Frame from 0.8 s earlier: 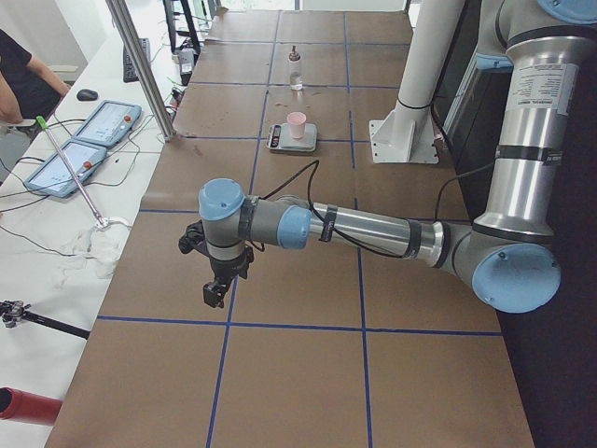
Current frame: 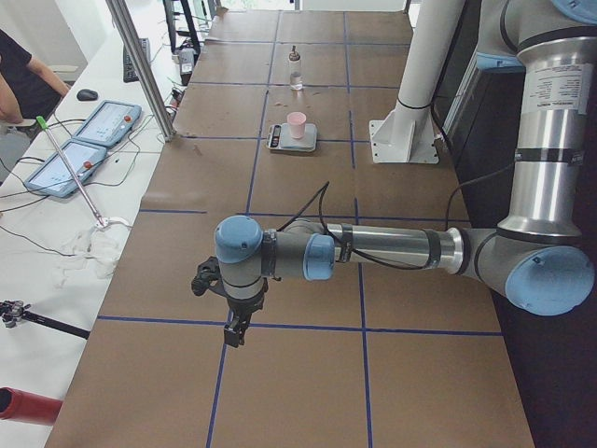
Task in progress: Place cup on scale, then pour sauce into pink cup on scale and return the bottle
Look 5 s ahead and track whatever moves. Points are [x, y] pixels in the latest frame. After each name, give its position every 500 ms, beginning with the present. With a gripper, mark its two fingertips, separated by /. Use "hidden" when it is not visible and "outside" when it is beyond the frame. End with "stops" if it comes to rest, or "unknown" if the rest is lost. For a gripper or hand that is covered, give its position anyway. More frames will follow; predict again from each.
robot's left gripper: [240, 341]/[258, 309] [244, 347]/[260, 313] [244, 340]/[259, 306] [248, 339]/[263, 306] [253, 341]/[268, 309] [252, 341]/[268, 309] [252, 339]/[267, 307] [253, 339]/[268, 307] [255, 337]/[265, 303] [259, 329]/[267, 295] [258, 329]/[266, 295]

